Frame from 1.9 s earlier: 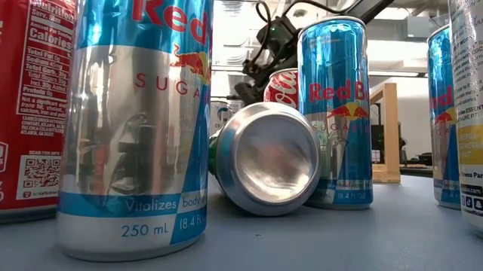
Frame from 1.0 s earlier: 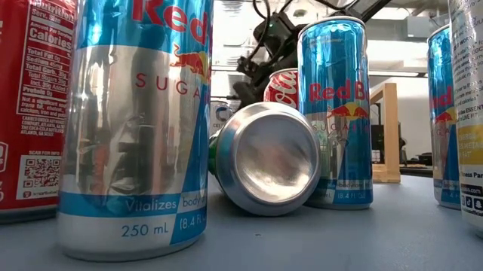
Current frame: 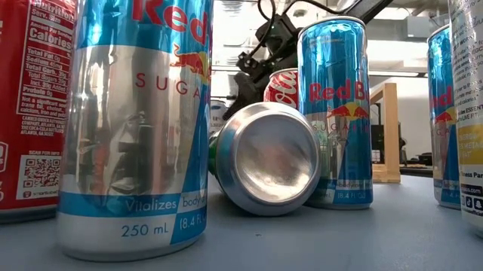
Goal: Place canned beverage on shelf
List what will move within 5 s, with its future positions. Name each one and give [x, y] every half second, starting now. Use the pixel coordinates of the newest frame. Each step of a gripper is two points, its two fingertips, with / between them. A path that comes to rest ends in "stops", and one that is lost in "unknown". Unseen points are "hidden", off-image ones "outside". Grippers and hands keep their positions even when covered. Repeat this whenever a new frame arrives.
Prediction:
robot's left gripper: [128, 30]/[131, 6] [128, 30]/[131, 6] [141, 49]/[147, 34] [152, 81]/[155, 78] [170, 93]/[170, 93] [184, 104]/[184, 104] [197, 112]/[197, 112] [202, 119]/[202, 119] [204, 127]/[204, 127] [203, 129]/[203, 129] [194, 141]/[194, 141]
robot's right gripper: [224, 115]/[224, 115] [218, 110]/[218, 110] [227, 79]/[227, 79] [244, 76]/[244, 76] [243, 78]/[243, 78] [243, 77]/[243, 77] [243, 77]/[243, 77] [245, 82]/[245, 82] [245, 82]/[245, 82] [250, 88]/[250, 88] [238, 119]/[238, 119]

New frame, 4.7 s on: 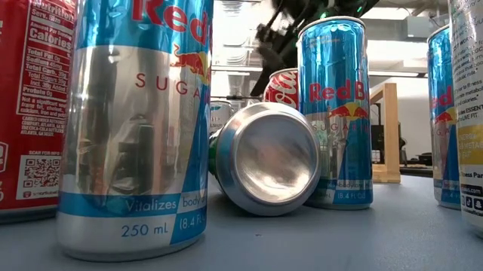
robot's left gripper: [200, 135]/[200, 135] [189, 140]/[189, 140] [184, 134]/[184, 134] [182, 135]/[182, 135] stops
robot's right gripper: [251, 97]/[251, 97] [236, 121]/[236, 121] [229, 113]/[229, 113] [229, 111]/[229, 111] [235, 119]/[235, 119] [228, 143]/[228, 143] [238, 140]/[238, 140] [233, 137]/[233, 137] [238, 139]/[238, 139] [234, 135]/[234, 135] [241, 132]/[241, 132]

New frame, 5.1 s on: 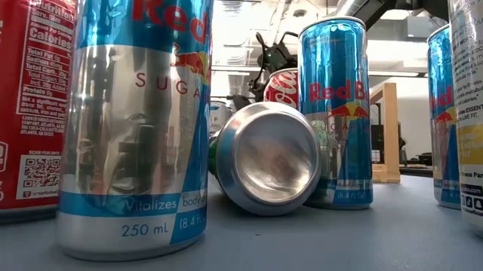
robot's left gripper: [180, 138]/[180, 138] [180, 137]/[180, 137] [180, 138]/[180, 138] [180, 137]/[180, 137] [181, 136]/[181, 136] [181, 137]/[181, 137] [174, 120]/[173, 116] [165, 68]/[156, 52] [162, 50]/[152, 32] stops
robot's right gripper: [242, 130]/[242, 130] [236, 134]/[236, 134] [238, 140]/[238, 140] [240, 140]/[240, 140] [239, 137]/[239, 137] [281, 74]/[281, 74] [346, 2]/[343, 20] outside outside outside outside

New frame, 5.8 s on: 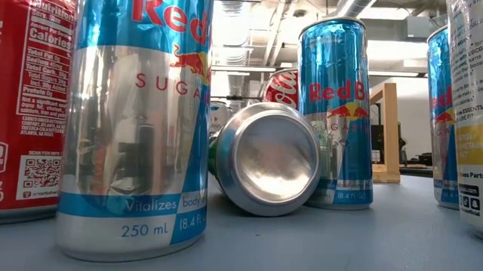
white can with yellow band: [469, 113] [469, 113] [469, 113] [469, 113] [467, 110] [469, 109] [450, 84] [388, 48] hidden hidden hidden
robot's right gripper: outside outside outside outside outside outside outside outside [318, 32]/[310, 40] [275, 75]/[275, 78] [264, 108]/[264, 109]

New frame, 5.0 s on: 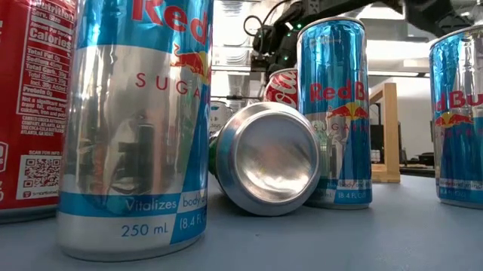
robot's left gripper: [162, 59]/[153, 41] [162, 59]/[153, 42] [162, 58]/[153, 42] [162, 58]/[153, 42] [162, 58]/[153, 42] [162, 58]/[153, 42] [162, 58]/[153, 42] [163, 59]/[154, 43] [167, 42]/[158, 26] [166, 21]/outside [167, 11]/outside
robot's right gripper: [264, 108]/[264, 109] [261, 117]/[260, 118] [258, 117]/[257, 118] [255, 117]/[254, 118] [255, 117]/[254, 118] [254, 117]/[253, 118] [252, 117]/[251, 117] [257, 97]/[256, 97] [299, 27]/[298, 42] outside/[353, 19] outside/[310, 12]

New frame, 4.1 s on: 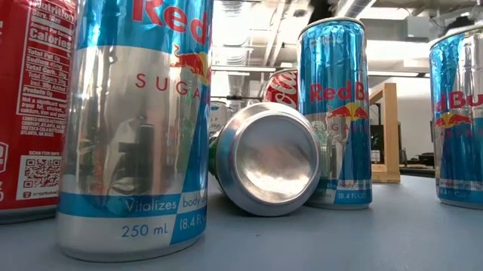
robot's left gripper: [168, 39]/[159, 21] [166, 16]/outside [166, 8]/outside [163, 2]/outside [163, 8]/outside [163, 12]/outside [166, 16]/outside [169, 21]/outside stops
robot's right gripper: [309, 8]/[308, 28] outside/[351, 22] outside/[300, 5] outside/[276, 18] outside/[232, 12] outside/[182, 4] outside outside/[176, 3] outside/[173, 4] outside outside

